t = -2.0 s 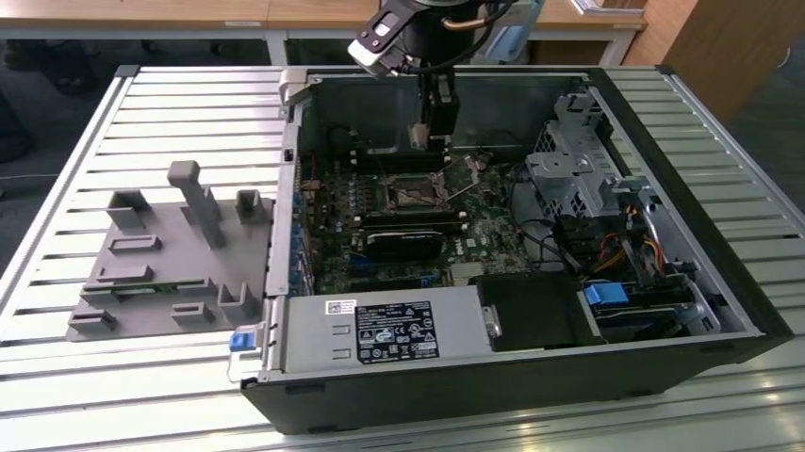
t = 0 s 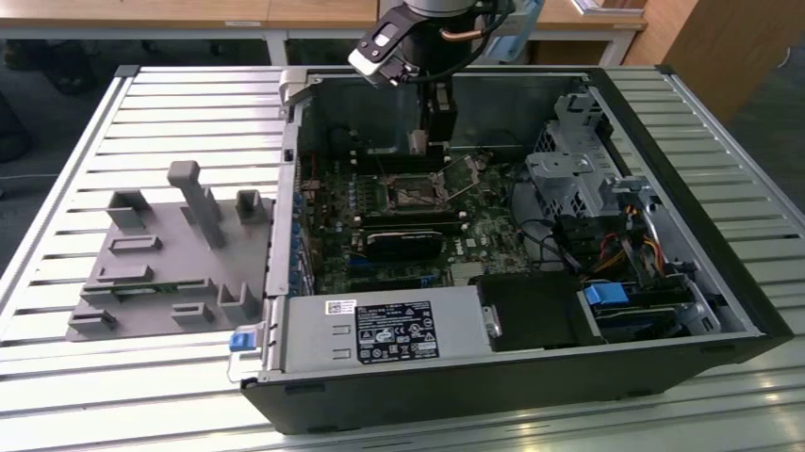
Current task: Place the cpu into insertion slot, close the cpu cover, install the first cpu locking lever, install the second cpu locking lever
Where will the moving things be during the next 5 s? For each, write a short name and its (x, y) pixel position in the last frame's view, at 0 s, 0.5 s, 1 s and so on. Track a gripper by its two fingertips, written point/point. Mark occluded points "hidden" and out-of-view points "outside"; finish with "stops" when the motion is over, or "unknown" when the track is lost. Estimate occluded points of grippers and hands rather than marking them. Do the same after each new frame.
silver square CPU: (425, 142) (425, 144) (424, 147) (423, 149) (423, 151) (422, 154) (422, 159) (421, 163) (420, 166) (419, 170) (417, 173)
gripper: (436, 181)/(430, 157) (436, 183)/(430, 159) (436, 186)/(430, 162) (436, 188)/(430, 164) (437, 189)/(429, 165) (437, 192)/(428, 169) (436, 195)/(428, 172) (435, 199)/(427, 176) (434, 202)/(426, 179) (432, 205)/(424, 182) (431, 209)/(424, 186)

